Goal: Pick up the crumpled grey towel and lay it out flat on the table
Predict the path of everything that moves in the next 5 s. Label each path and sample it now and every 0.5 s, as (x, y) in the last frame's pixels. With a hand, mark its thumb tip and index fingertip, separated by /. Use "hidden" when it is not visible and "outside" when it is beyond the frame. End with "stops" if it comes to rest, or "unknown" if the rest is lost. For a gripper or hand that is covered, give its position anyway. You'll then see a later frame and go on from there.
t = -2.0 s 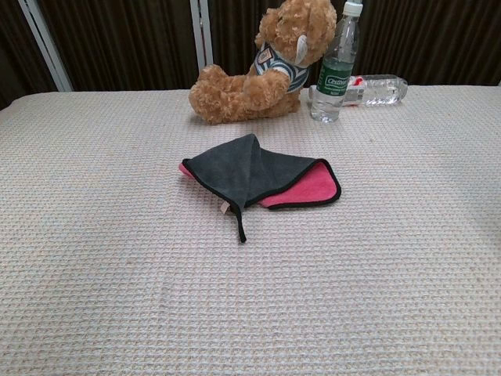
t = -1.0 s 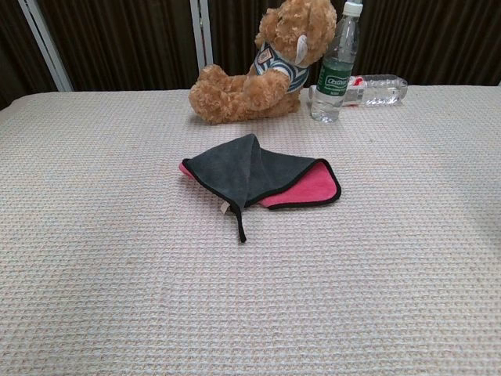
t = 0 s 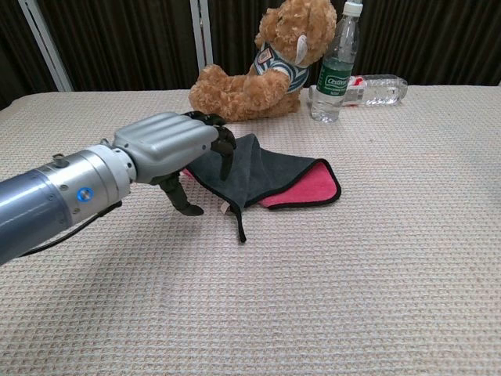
grey and pink towel: (258, 176) (258, 176) (258, 176) (259, 175) (259, 165) (285, 127) (334, 96) (359, 83) (367, 82) (378, 77) (377, 80)
left robot hand: (202, 211)/(224, 179) (239, 219)/(255, 194) (235, 218)/(248, 199) (238, 204)/(244, 198) (272, 122)/(274, 117) (321, 38)/(326, 30) outside outside outside outside outside
right robot hand: outside outside outside outside outside outside (471, 166)/(461, 94) (427, 159)/(424, 95) (416, 143)/(421, 86) (418, 139)/(427, 87) (421, 139)/(428, 88)

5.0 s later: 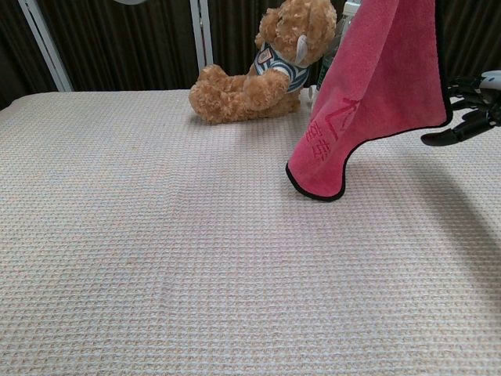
grey and pink towel: (377, 80) (360, 63) (361, 63) (365, 66) (366, 68) (364, 73) (355, 79) (355, 85) (349, 75) (343, 77) (344, 122)
right robot hand: (421, 139)/(428, 88) (419, 125)/(428, 74) (409, 126)/(417, 80) (406, 123)/(415, 82) (407, 121)/(418, 93) (419, 103)/(422, 93) (440, 64)/(444, 55) outside outside outside (428, 92)/(430, 83)

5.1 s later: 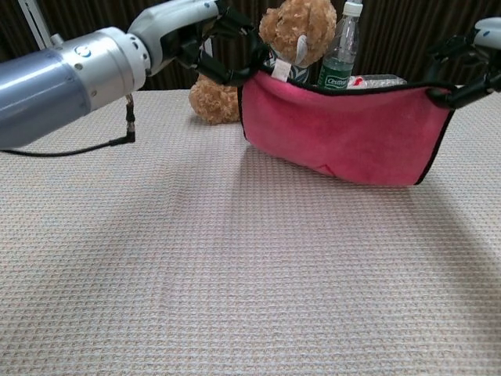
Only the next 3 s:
grey and pink towel: (344, 132) (337, 182) (321, 201) (316, 215) (327, 235) (329, 240) (329, 240)
left robot hand: (249, 74)/(257, 66) (207, 158)/(209, 153) (193, 199)/(193, 192) (196, 245)/(196, 237) (194, 280)/(193, 262) (168, 279)/(185, 237) (35, 197)/(69, 110)
right robot hand: (428, 92)/(430, 83) (438, 184)/(436, 176) (442, 246)/(439, 238) (441, 269)/(439, 261) (455, 286)/(445, 278) (467, 316)/(438, 229) outside

